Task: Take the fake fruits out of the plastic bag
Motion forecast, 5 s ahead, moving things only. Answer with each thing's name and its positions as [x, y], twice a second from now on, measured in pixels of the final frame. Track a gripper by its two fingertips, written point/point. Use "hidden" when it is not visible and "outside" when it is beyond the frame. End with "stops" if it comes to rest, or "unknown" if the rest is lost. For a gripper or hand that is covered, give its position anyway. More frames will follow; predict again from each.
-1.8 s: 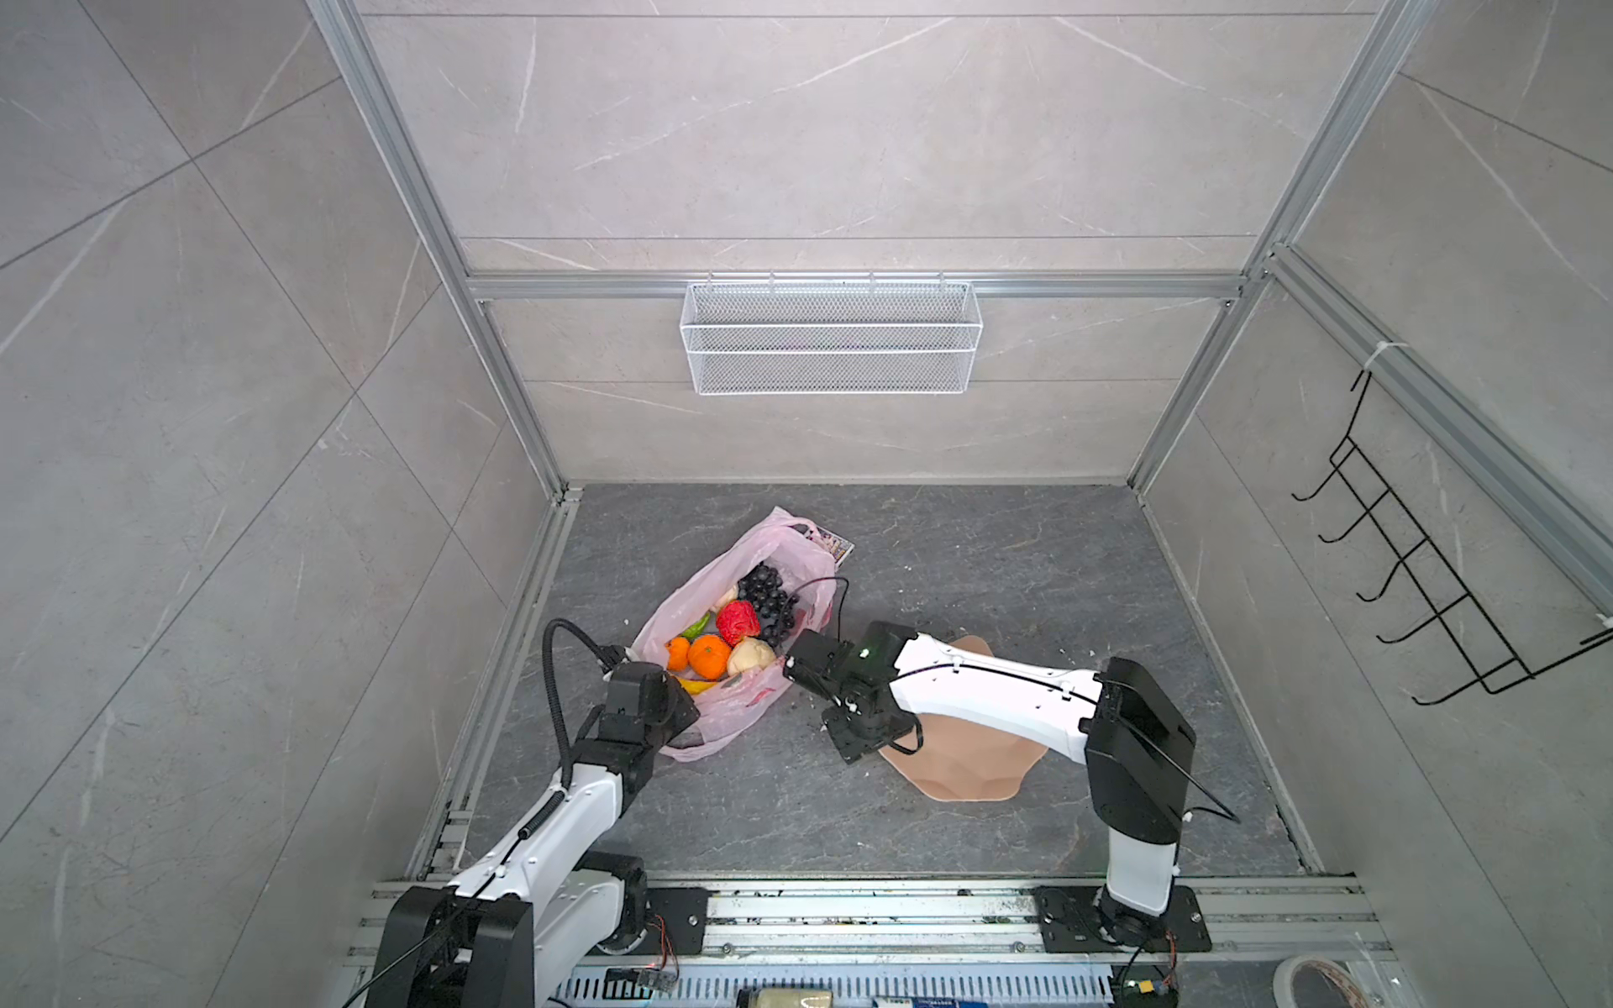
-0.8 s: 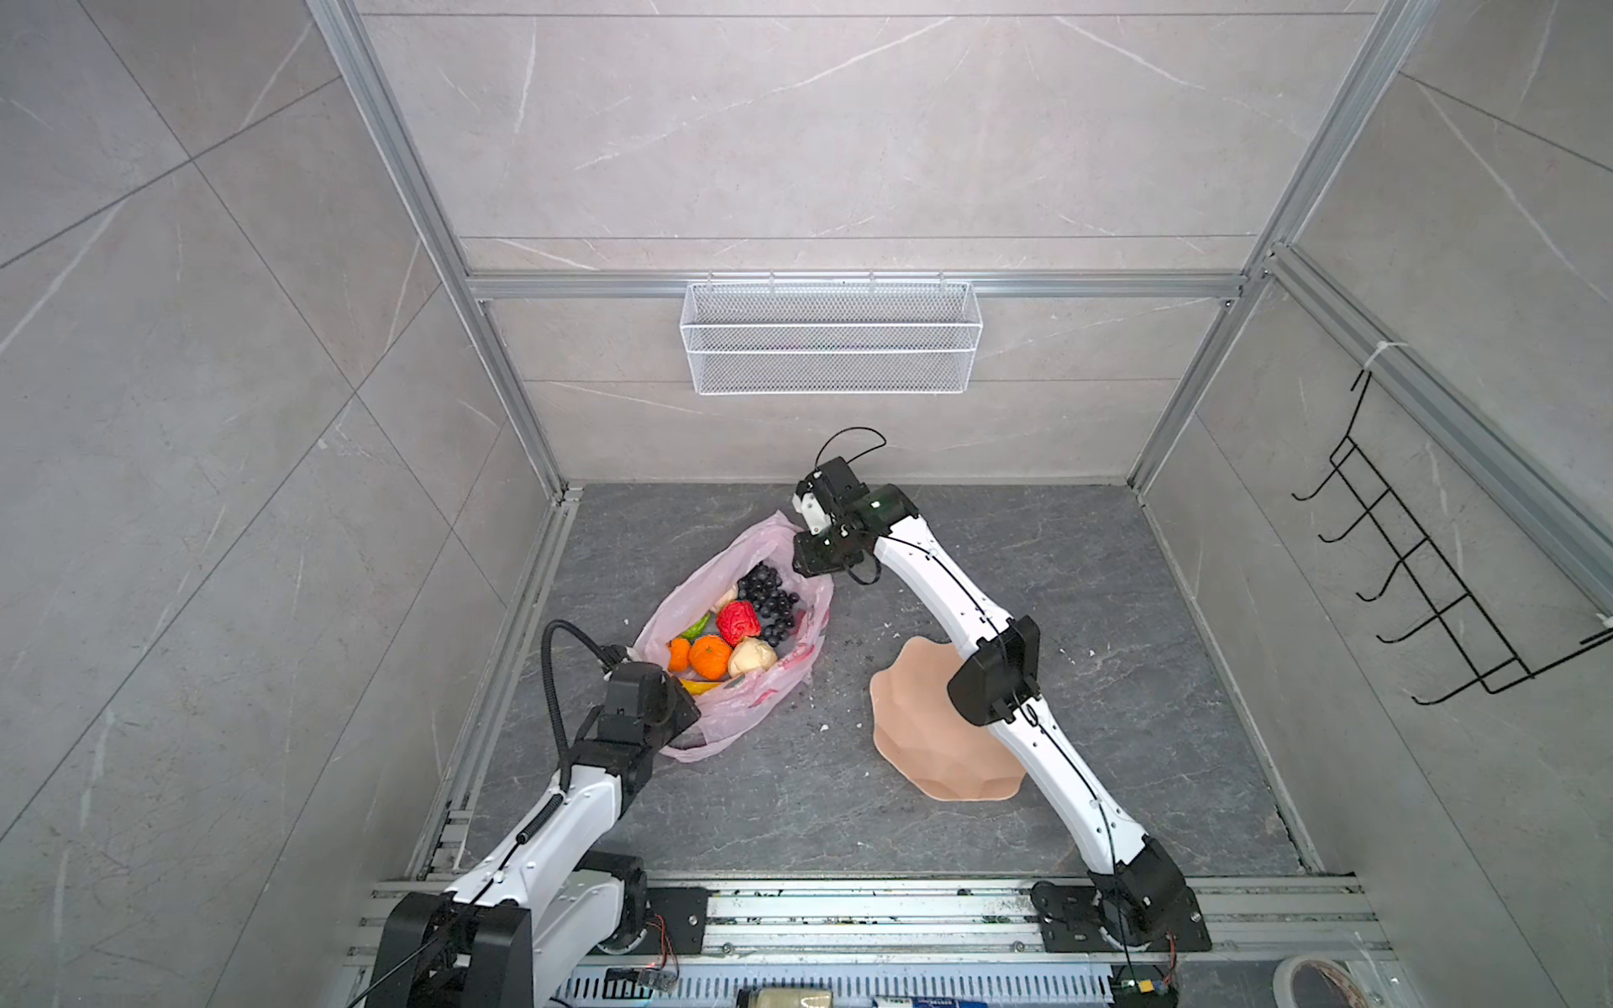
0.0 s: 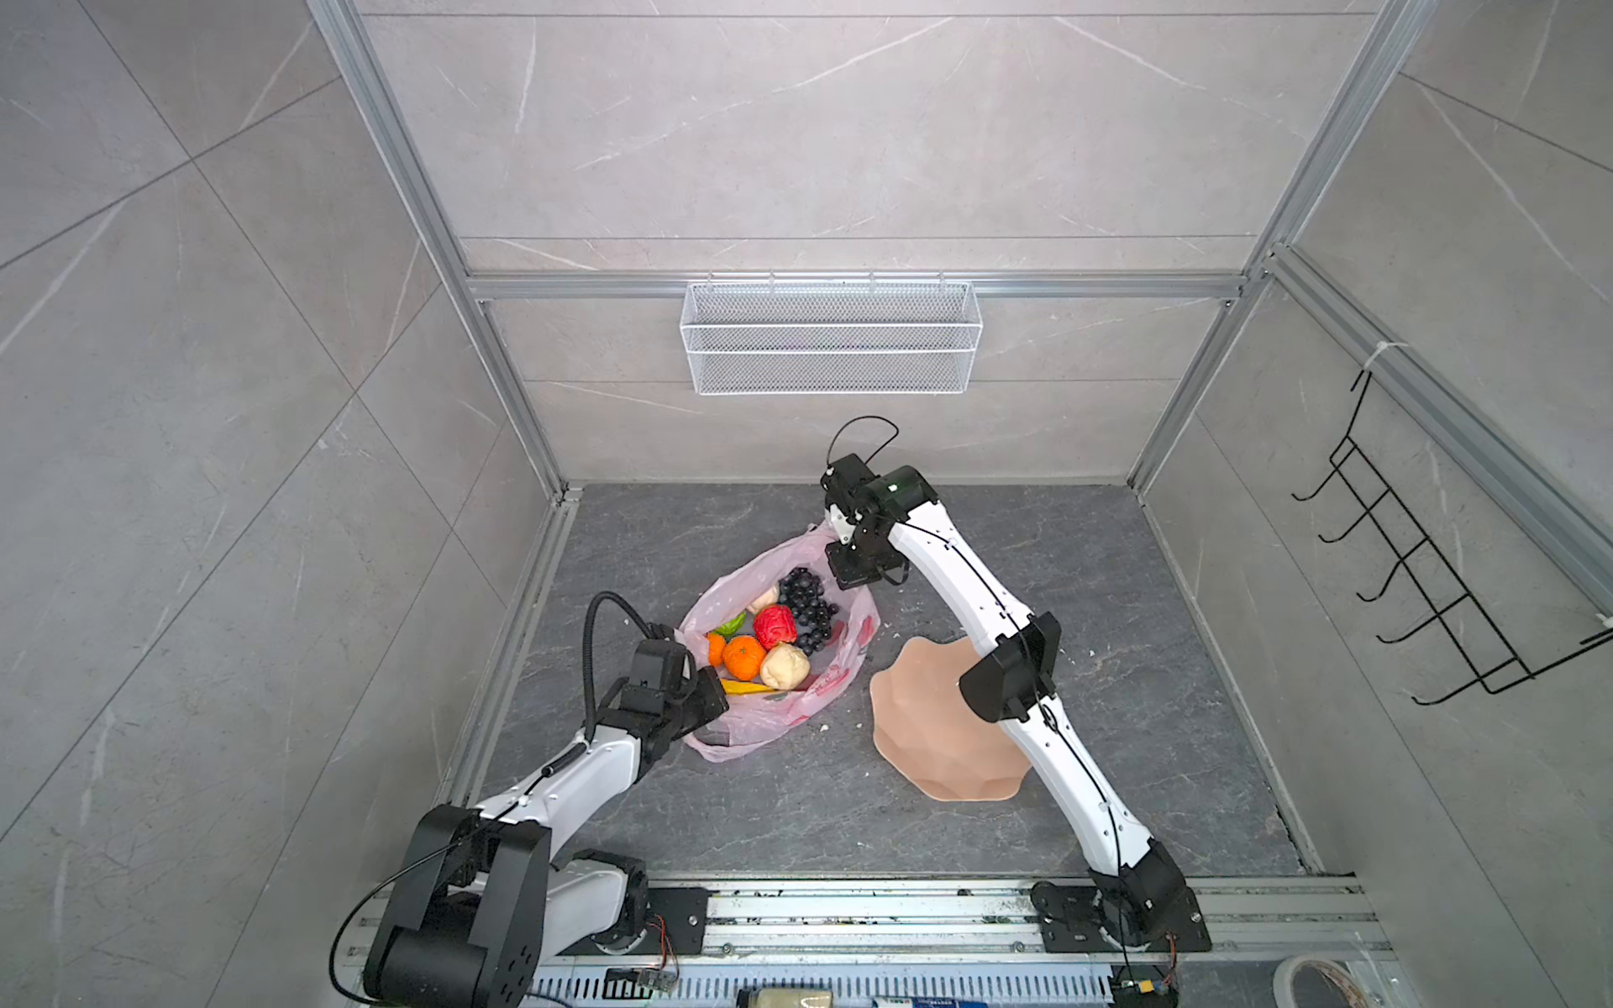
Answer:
large orange: [743, 655] [761, 663] [761, 660] [761, 660] [761, 660] [761, 660] [761, 662] [761, 665] [762, 664] [788, 656] [908, 645]
dark grapes: [806, 607] [837, 625] [824, 620] [822, 620] [823, 620] hidden hidden hidden hidden hidden [827, 620]
right gripper: [834, 562]/[839, 570] [854, 577]/[859, 585] [842, 559]/[847, 567] [840, 566]/[845, 574] [841, 566]/[846, 574] [788, 607]/[797, 633] [750, 637]/[760, 670] [747, 648]/[757, 680] [749, 648]/[759, 679] [776, 638]/[785, 671] [900, 625]/[902, 660]

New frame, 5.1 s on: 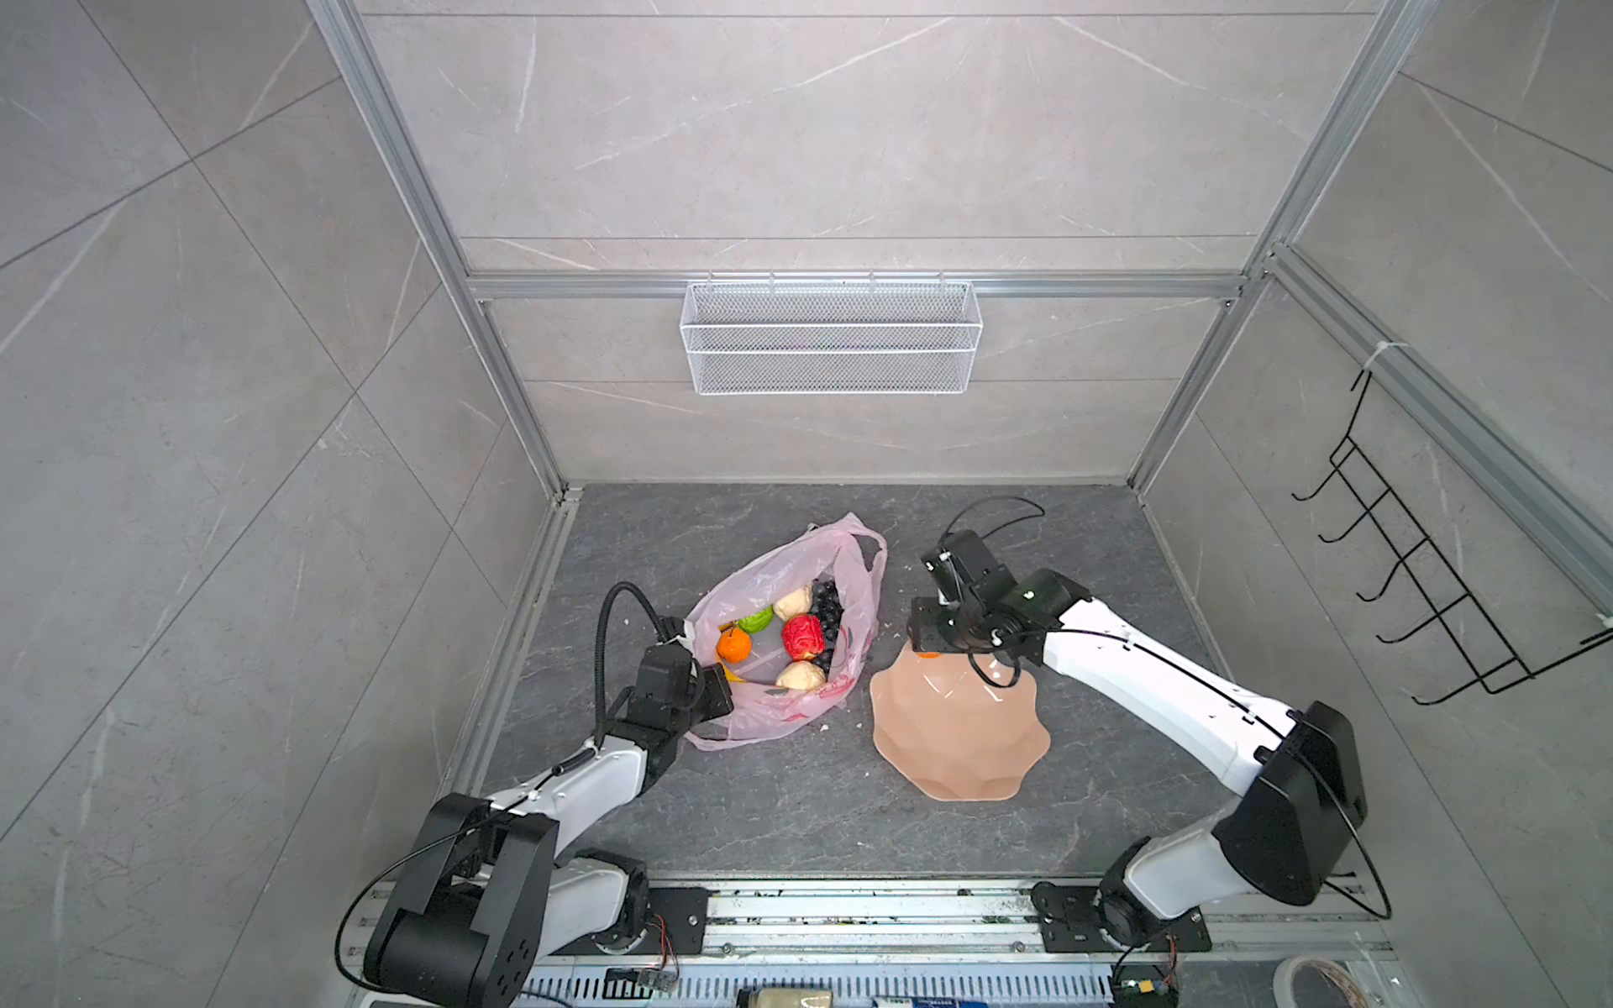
large orange: [932, 643] [955, 713] [948, 713] [953, 708] [953, 708] [953, 708] [953, 708] [953, 708] [953, 708] [953, 710] hidden
red fruit: [801, 638] [801, 638] [801, 638] [801, 638] [801, 638] [804, 643] hidden hidden hidden hidden [978, 766]
right gripper: [925, 622]/[925, 658] [948, 693]/[945, 728] [938, 690]/[935, 728] [897, 643]/[895, 678] [796, 625]/[799, 660] [786, 622]/[794, 658] [786, 627]/[796, 659] [786, 630]/[796, 660] [792, 620]/[802, 650] [873, 668]/[887, 698] [936, 743]/[964, 738]

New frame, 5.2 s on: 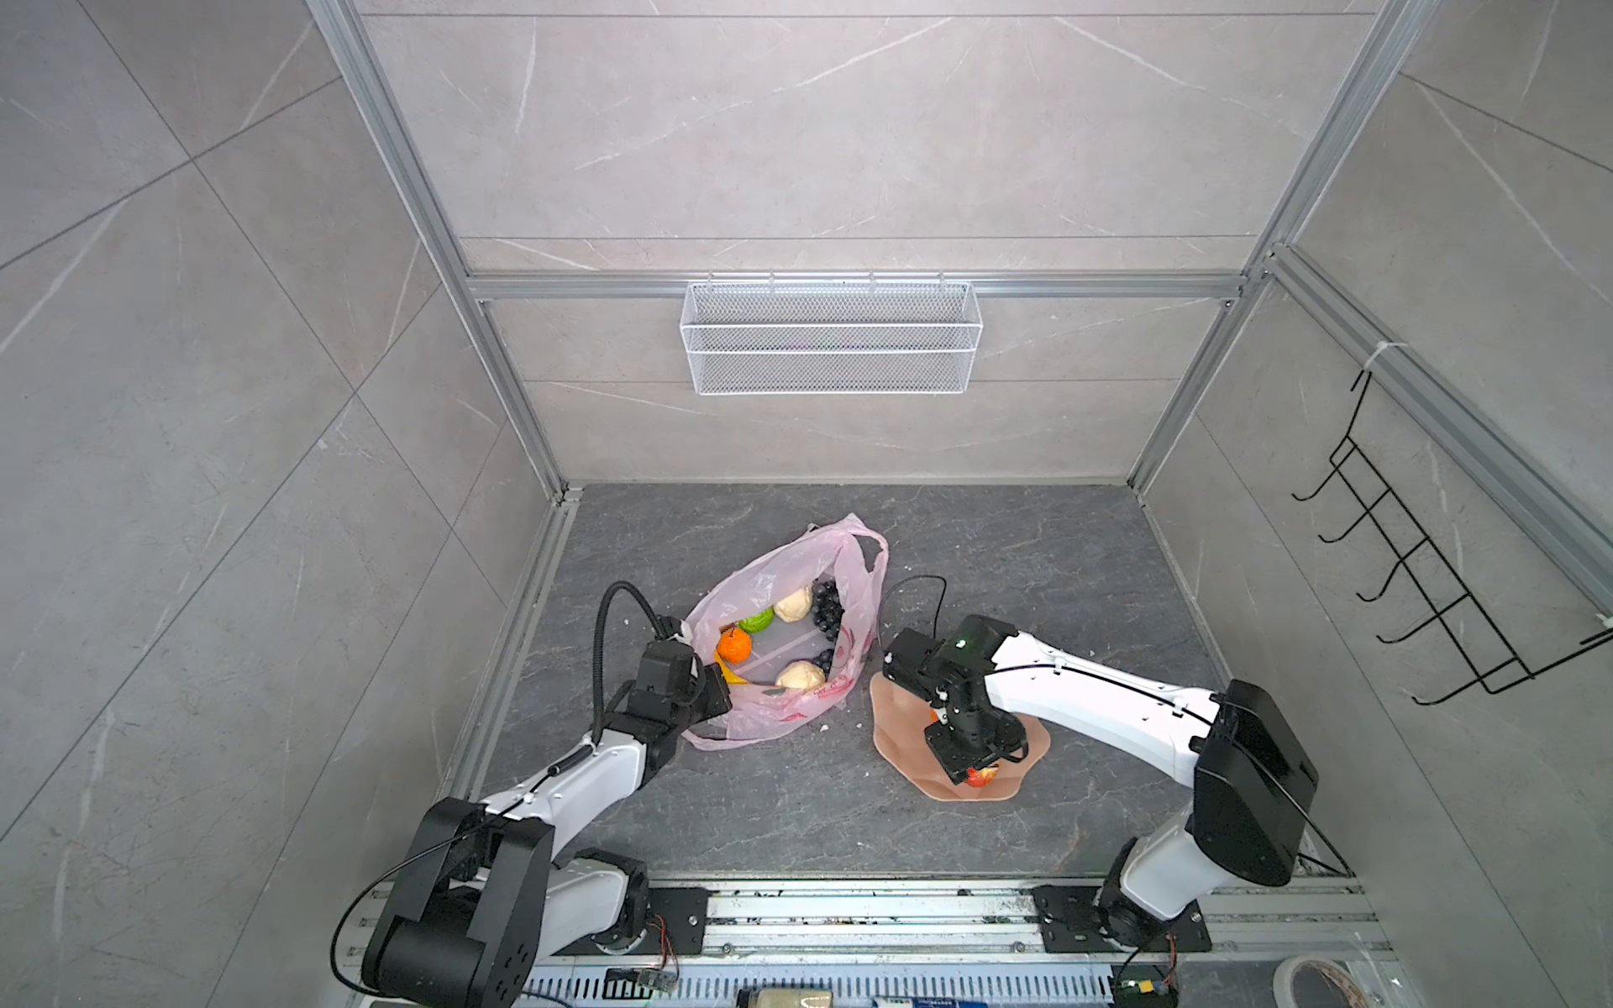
right gripper: [958, 774]/[993, 751] [963, 776]/[1001, 756] [959, 771]/[1002, 747] [955, 766]/[1003, 739] [890, 670]/[907, 706] [788, 621]/[799, 654] [774, 594]/[782, 624] stops

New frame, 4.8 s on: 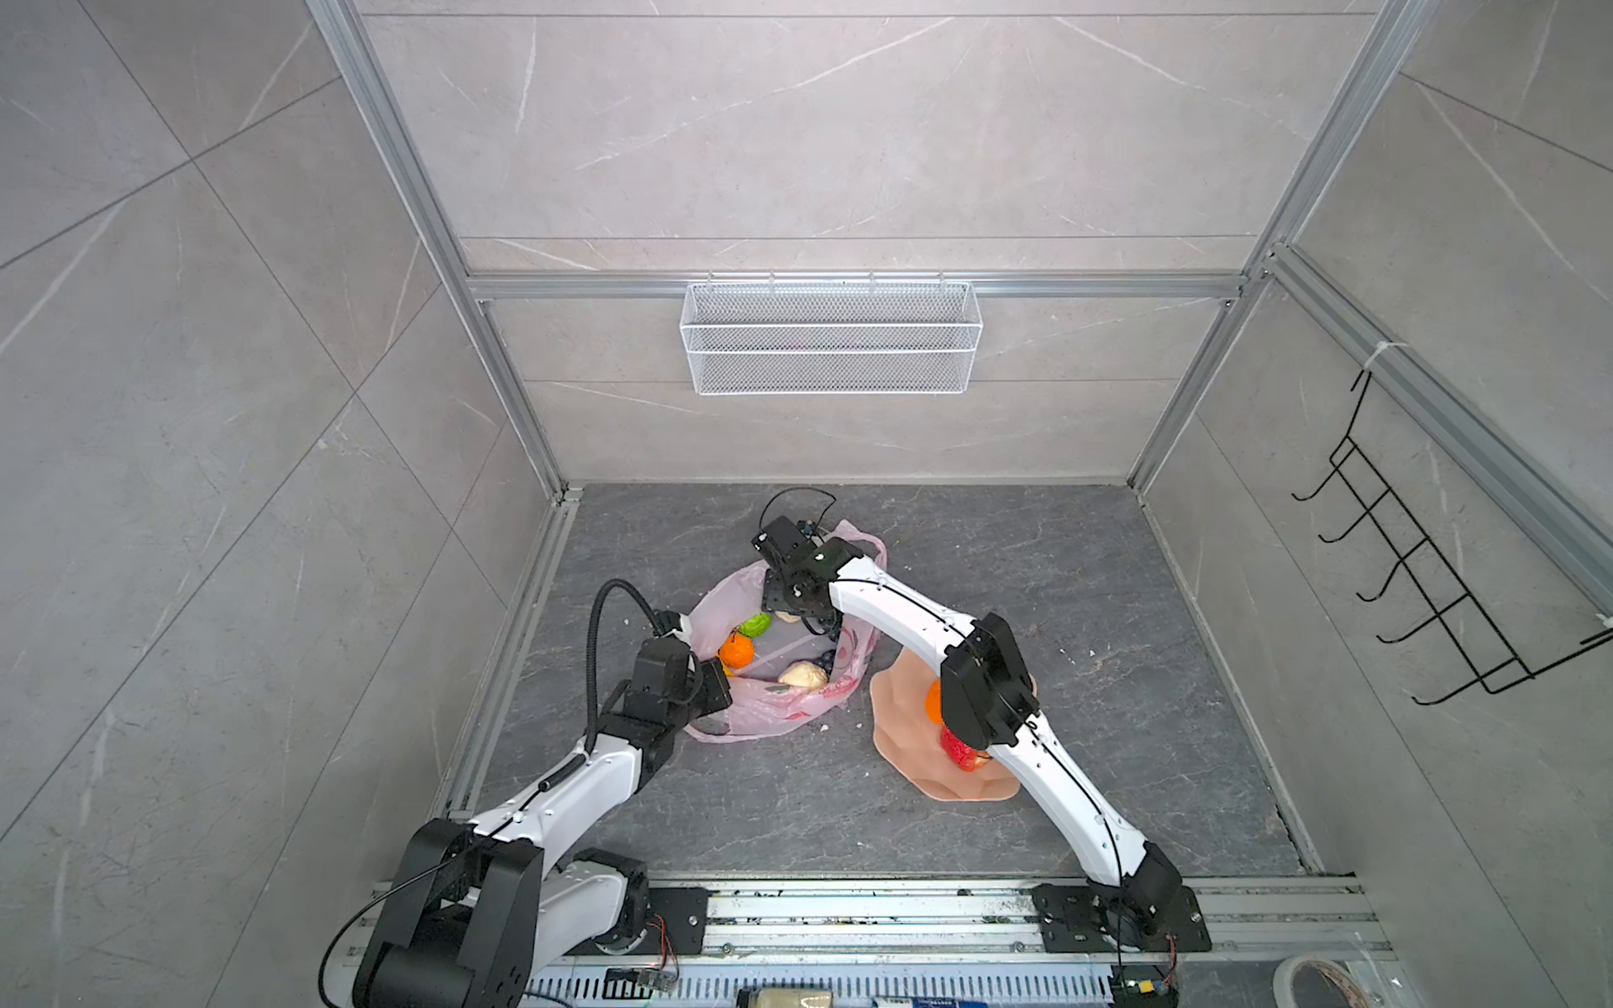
cream pear: [789, 607] [796, 612] [799, 615] [857, 643] [905, 665] [905, 680] [904, 692] [902, 698] [905, 707] [910, 716] hidden
right gripper: [779, 592]/[784, 620] [786, 597]/[791, 625] [794, 602]/[796, 633] [865, 628]/[845, 658] [917, 652]/[892, 680] [917, 668]/[892, 696] [917, 679]/[892, 707] [916, 685]/[890, 713] [922, 693]/[891, 722] [922, 694]/[887, 725] [903, 677]/[873, 710]

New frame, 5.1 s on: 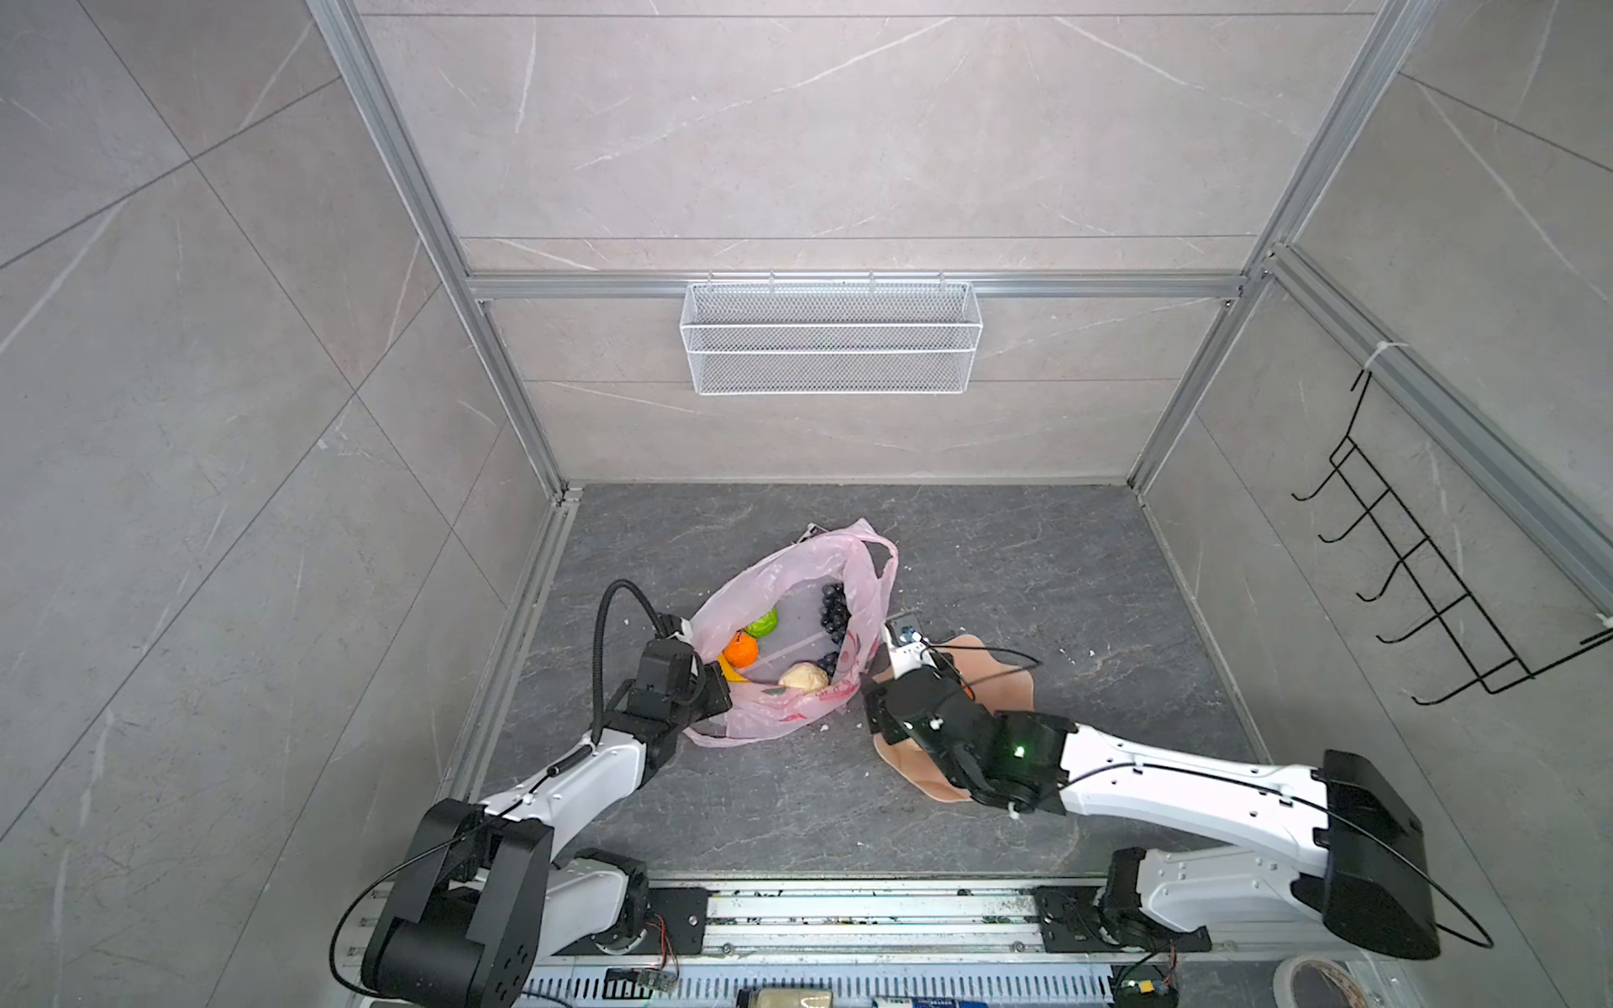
right gripper: [897, 673]/[870, 706] [787, 649]/[781, 690] [777, 665]/[785, 704] [782, 674]/[790, 708] [783, 666]/[790, 696] [811, 655]/[818, 687] [897, 666]/[912, 695] [968, 691]/[995, 712] [976, 704]/[1009, 718] [978, 708]/[1013, 718] [967, 700]/[1010, 718]

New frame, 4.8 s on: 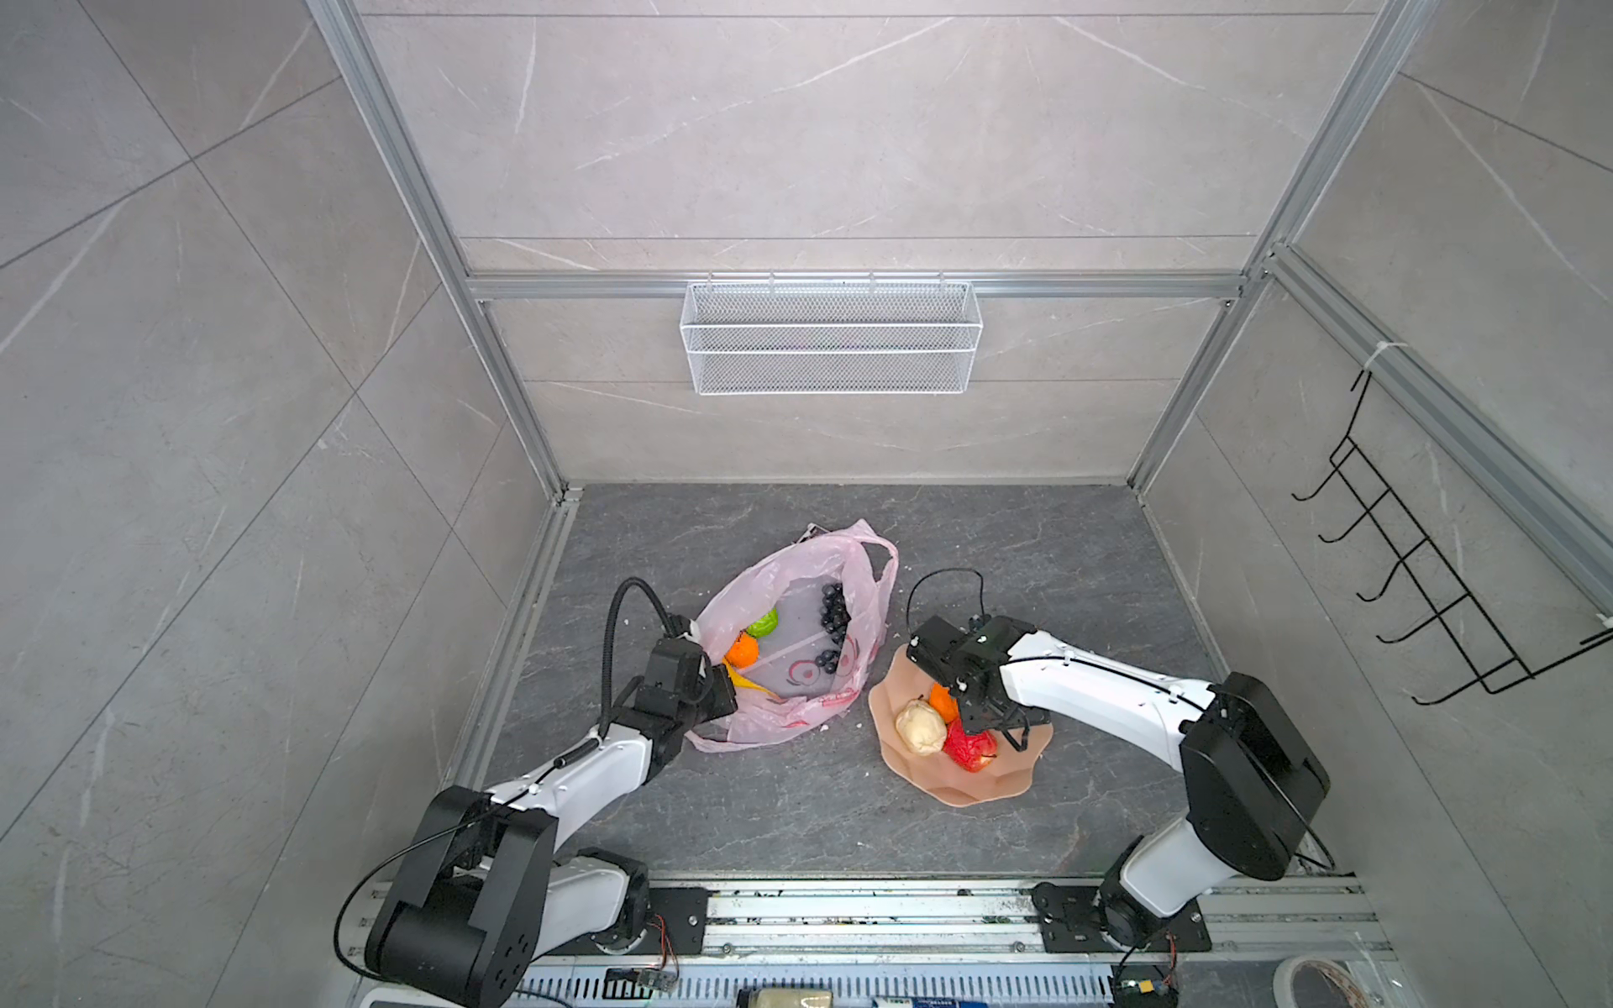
pink plastic bag: [794, 640] [794, 640] [794, 640] [794, 640] [789, 642] [780, 644] [771, 648] [766, 650] stops
left gripper: [713, 678]/[721, 683] [708, 670]/[725, 683] [719, 653]/[743, 669] [791, 623]/[813, 636] [797, 596]/[811, 602] [759, 597]/[767, 602] [727, 607]/[734, 612] [706, 615]/[713, 620] [706, 617]/[713, 622] [706, 622]/[713, 627] [703, 636]/[711, 641]
right gripper: [973, 706]/[1016, 721] [958, 692]/[1001, 713] [922, 664]/[945, 699] [911, 656]/[917, 698] [904, 663]/[907, 704] [846, 660]/[849, 701] [790, 643]/[791, 682] [758, 627]/[755, 665] [743, 623]/[743, 659] [737, 627]/[739, 656] [749, 621]/[752, 649]

